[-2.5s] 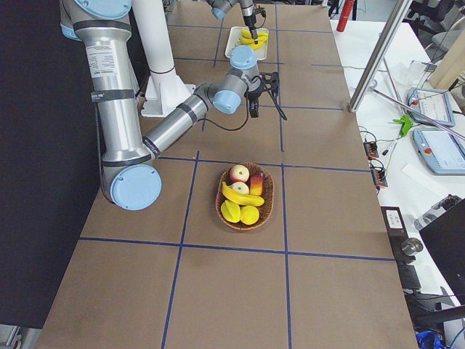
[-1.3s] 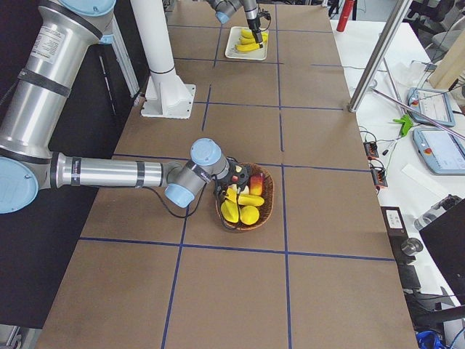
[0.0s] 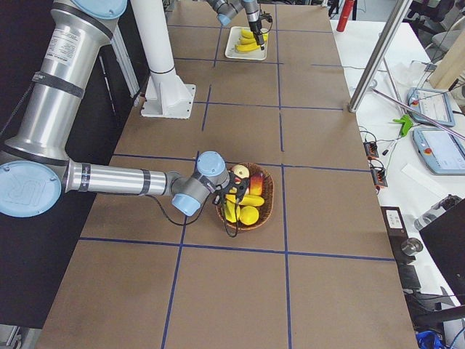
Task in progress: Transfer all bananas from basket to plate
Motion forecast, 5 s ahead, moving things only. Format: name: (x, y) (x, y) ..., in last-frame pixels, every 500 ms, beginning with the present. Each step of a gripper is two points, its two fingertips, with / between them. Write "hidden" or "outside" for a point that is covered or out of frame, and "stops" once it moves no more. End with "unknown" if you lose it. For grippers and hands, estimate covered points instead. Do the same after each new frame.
yellow banana: (242, 197) (255, 176) (268, 155) (281, 133) (280, 102) (277, 76) (271, 72) (266, 69) stops
robot's left gripper: (258, 46)/(262, 50) (258, 46)/(262, 51) (258, 46)/(261, 51) (258, 47)/(261, 51) (260, 49)/(265, 52) (265, 53)/(272, 53) (268, 59)/(279, 55) (261, 66)/(276, 62) (263, 67)/(279, 62) (260, 72)/(277, 67) (262, 76)/(277, 71)
robot's right gripper: (230, 187)/(225, 200) (233, 185)/(229, 194) (251, 171)/(249, 180) (282, 123)/(281, 131) (284, 85)/(283, 93) (272, 66)/(270, 74) (262, 62)/(261, 69) stops

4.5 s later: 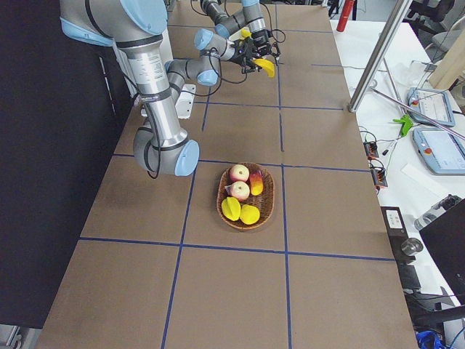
robot's left gripper: (260, 72)/(277, 67) (262, 76)/(277, 71) (268, 76)/(274, 73) (270, 73)/(275, 71) (268, 65)/(272, 64) (256, 51)/(258, 52) (250, 43)/(251, 44) (248, 45)/(249, 46) (248, 45)/(250, 49) (248, 43)/(250, 48) (259, 25)/(259, 30)
robot's right gripper: (262, 60)/(261, 68) (262, 60)/(261, 67) (261, 55)/(260, 66) (258, 48)/(257, 68) (258, 49)/(257, 68) (264, 62)/(265, 79) (273, 80)/(275, 96) (276, 85)/(278, 102) (276, 86)/(279, 103) (279, 92)/(282, 109) (280, 114)/(285, 131)

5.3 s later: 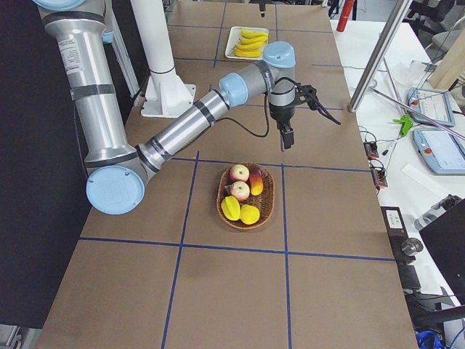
robot's left gripper: (264, 8)/(263, 14) outside outside stops
robot's right gripper: (281, 134)/(288, 153) (283, 160)/(291, 182) (279, 170)/(287, 193) (275, 185)/(280, 209) (274, 204)/(276, 230) (261, 217)/(259, 245) (249, 226)/(245, 254) stops

